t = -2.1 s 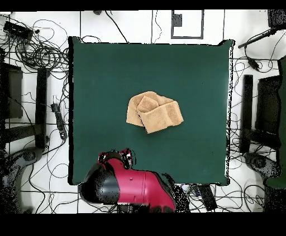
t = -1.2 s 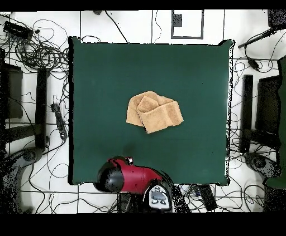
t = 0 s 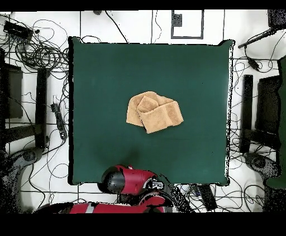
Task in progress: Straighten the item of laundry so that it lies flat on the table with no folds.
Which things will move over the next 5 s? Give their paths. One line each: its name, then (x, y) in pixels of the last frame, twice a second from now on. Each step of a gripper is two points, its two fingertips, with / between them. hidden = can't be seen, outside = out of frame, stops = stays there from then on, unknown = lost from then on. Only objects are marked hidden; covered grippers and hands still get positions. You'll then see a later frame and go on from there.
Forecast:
gripper: (120, 170)/(129, 169) (120, 170)/(129, 169) (121, 168)/(129, 167) (121, 167)/(129, 166) (121, 167)/(129, 166) (121, 166)/(129, 165) (121, 164)/(130, 163) (122, 148)/(131, 147) (122, 130)/(131, 129) (125, 120)/(134, 119) (128, 115)/(137, 114)

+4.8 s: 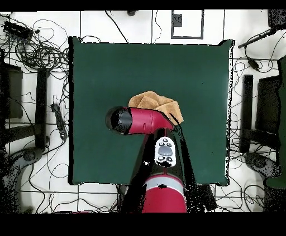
gripper: (128, 116)/(136, 116) (128, 114)/(137, 113) (129, 112)/(137, 111) (129, 112)/(137, 111) (129, 112)/(137, 111) (135, 110)/(143, 110) (167, 107)/(176, 108) (181, 111)/(189, 112) (172, 109)/(180, 110) (161, 108)/(169, 108) (159, 108)/(167, 108)

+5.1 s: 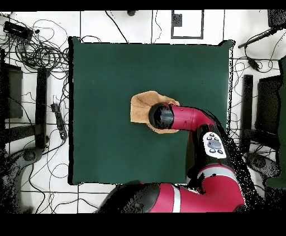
tan towel: (157, 112) (157, 112) (157, 112) (158, 111) (159, 111) (159, 111) (160, 111) (160, 112) (160, 113) (160, 117) (159, 124)
gripper: (159, 108)/(168, 108) (161, 108)/(169, 108) (161, 107)/(169, 107) (161, 107)/(169, 107) (161, 107)/(169, 107) (161, 107)/(169, 107) (161, 107)/(169, 107) (161, 108)/(169, 107) (161, 109)/(169, 109) (161, 113)/(169, 113) (161, 121)/(169, 121)

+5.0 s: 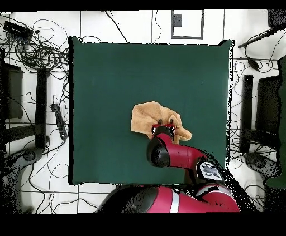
tan towel: (159, 124) (159, 126) (159, 126) (159, 126) (159, 127) (159, 129) stops
gripper: (161, 121)/(169, 121) (161, 123)/(169, 123) (161, 123)/(169, 123) (161, 123)/(169, 123) (161, 125)/(169, 125) (160, 135)/(169, 135) (158, 135)/(167, 135) (155, 136)/(163, 135) stops

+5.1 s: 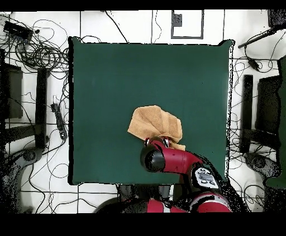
gripper: (154, 138)/(162, 138) (154, 138)/(162, 138) (156, 138)/(160, 137) (158, 137)/(159, 137) (158, 137)/(159, 137) (160, 137)/(160, 137) stops

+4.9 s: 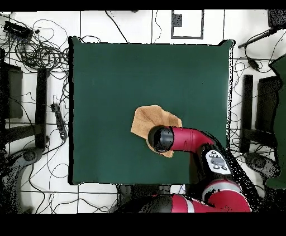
tan towel: (159, 130) (159, 130) (159, 130) (159, 130) (159, 130) (160, 128) (164, 121) (166, 116) (166, 114) (166, 110) (164, 106)
gripper: (160, 136)/(161, 135) (161, 135)/(161, 135) (161, 134)/(161, 134) (161, 134)/(161, 134) (161, 133)/(162, 133) (163, 129)/(163, 129) (167, 119)/(168, 119) (169, 113)/(170, 113) (169, 111)/(169, 111) (169, 108)/(169, 108) (167, 103)/(167, 103)

